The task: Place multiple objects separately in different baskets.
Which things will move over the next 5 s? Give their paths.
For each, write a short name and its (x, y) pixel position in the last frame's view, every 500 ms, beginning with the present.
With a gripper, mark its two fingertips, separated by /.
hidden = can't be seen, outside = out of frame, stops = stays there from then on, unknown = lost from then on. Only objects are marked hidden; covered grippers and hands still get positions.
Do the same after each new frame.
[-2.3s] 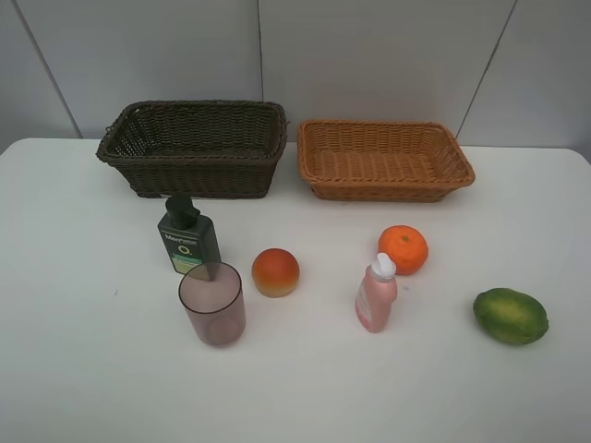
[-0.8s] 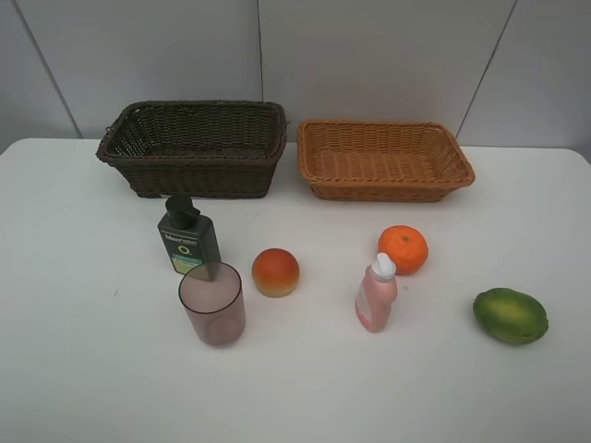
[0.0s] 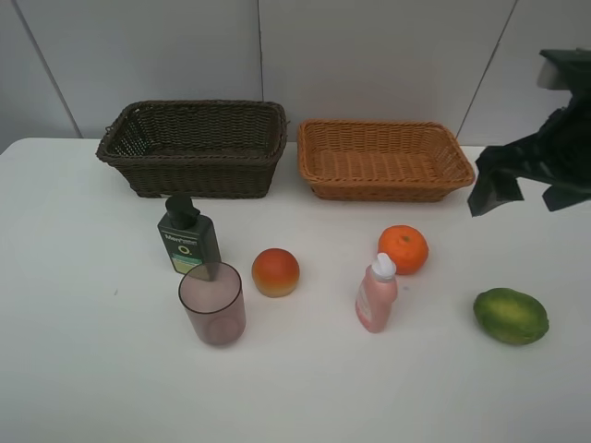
gripper: (476, 214)/(550, 209) (468, 231)/(536, 220) (478, 247)/(526, 234) (488, 264)/(516, 247) (504, 293)/(523, 271) (511, 319)/(526, 291) (500, 333)/(516, 299) (498, 333)/(514, 299) (497, 335)/(512, 300) (492, 347)/(508, 307) (493, 350)/(507, 309)

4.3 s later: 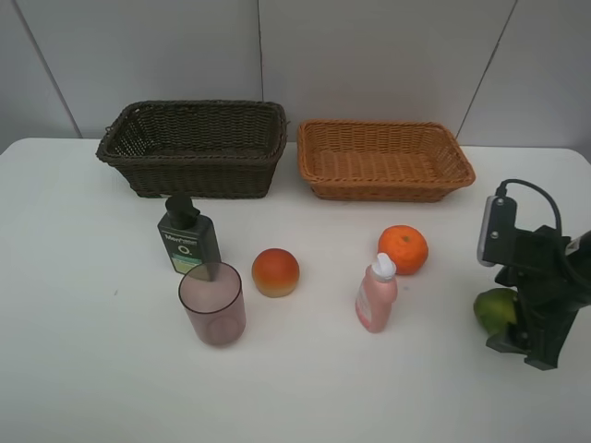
green mango: (511, 316) (512, 320) (513, 324) (511, 322) (501, 274) (480, 198) (441, 146) (409, 144) (390, 158) (385, 158) (381, 159)
gripper: (492, 346)/(508, 306) (493, 349)/(508, 309) (494, 353)/(507, 311) (491, 349)/(505, 308) (475, 300)/(497, 267) (445, 212)/(481, 194) (409, 155)/(456, 145) (385, 151)/(430, 143) (373, 162)/(414, 156) (379, 163)/(427, 159) (386, 164)/(439, 162)

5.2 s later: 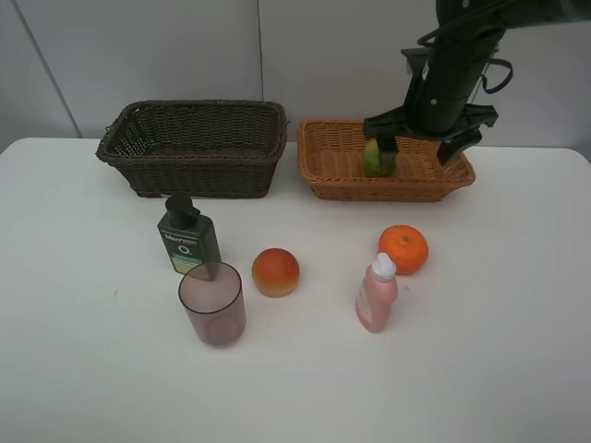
orange: (403, 249) (403, 249) (403, 249) (403, 249) (405, 250) (408, 251) (414, 236) (424, 195) (432, 159) (429, 146) (426, 134)
gripper: (388, 164)/(443, 163) (383, 207)/(441, 206) (377, 232)/(436, 232) (374, 249)/(430, 248) (377, 250)/(432, 248) (380, 251)/(435, 248) (385, 236)/(440, 231) (393, 197)/(451, 189) (400, 162)/(460, 152) (399, 151)/(456, 141) (397, 139)/(452, 131)

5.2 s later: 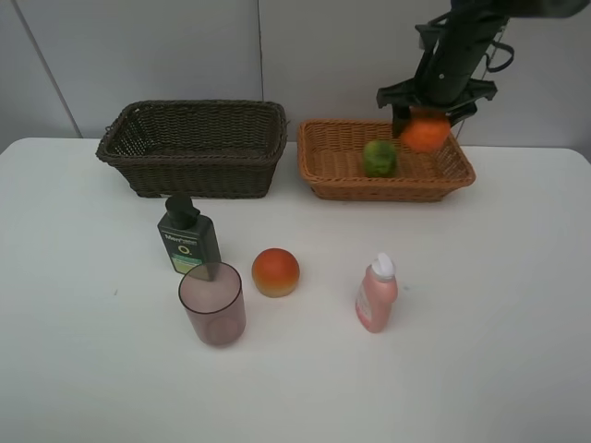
orange: (425, 130) (421, 151) (414, 160) (416, 165) (416, 168) hidden hidden (416, 168) (416, 168) (416, 168) hidden
pink bottle with white cap: (376, 293) (376, 293) (376, 293) (376, 293) (376, 293) (376, 293) (376, 293) (376, 293) (376, 294) (373, 291) (356, 232)
gripper: (397, 136)/(451, 127) (396, 154)/(444, 148) (391, 151)/(443, 147) (369, 148)/(427, 137) (353, 162)/(419, 147) (346, 240)/(421, 222) (349, 288)/(422, 269) (346, 302)/(418, 283) (362, 304)/(400, 290) (364, 302)/(395, 289) (346, 244)/(378, 229)

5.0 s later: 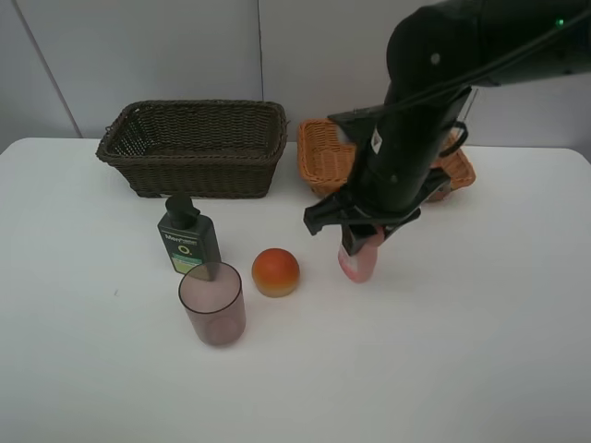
pink bottle with white cap: (362, 241) (292, 136) (244, 79) (231, 92) (229, 123) (225, 143) (217, 150) (207, 150) stops
gripper: (352, 253)/(384, 237) (281, 145)/(310, 130) (233, 85)/(258, 76) (223, 100)/(245, 92) (219, 128)/(241, 122) (216, 147)/(247, 140) (218, 148)/(264, 138) (229, 136)/(284, 124) (226, 165)/(279, 141) (228, 176)/(251, 152) (285, 221)/(283, 194)

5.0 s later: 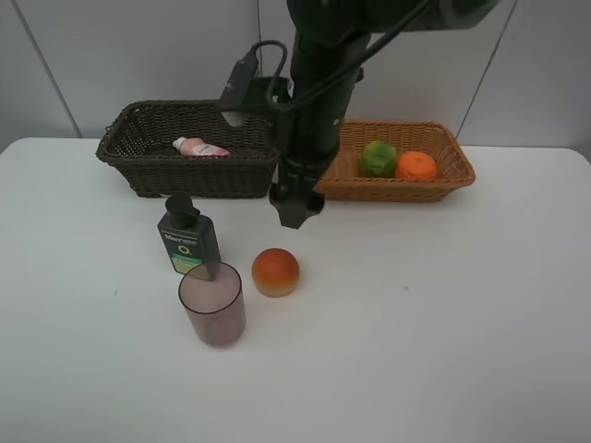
red-orange peach: (275, 272) (275, 272) (275, 272) (275, 272) (275, 272) (275, 272) (274, 267) (270, 233) (278, 203) (307, 176) (336, 150)
gripper: (290, 225)/(286, 197) (292, 250)/(287, 221) (293, 276)/(288, 245) (293, 294)/(286, 262) (293, 304)/(284, 266) (283, 293)/(276, 262) (281, 288)/(276, 257) (270, 256)/(275, 226) (272, 223)/(288, 197) (294, 188)/(322, 172) (316, 153)/(356, 147)

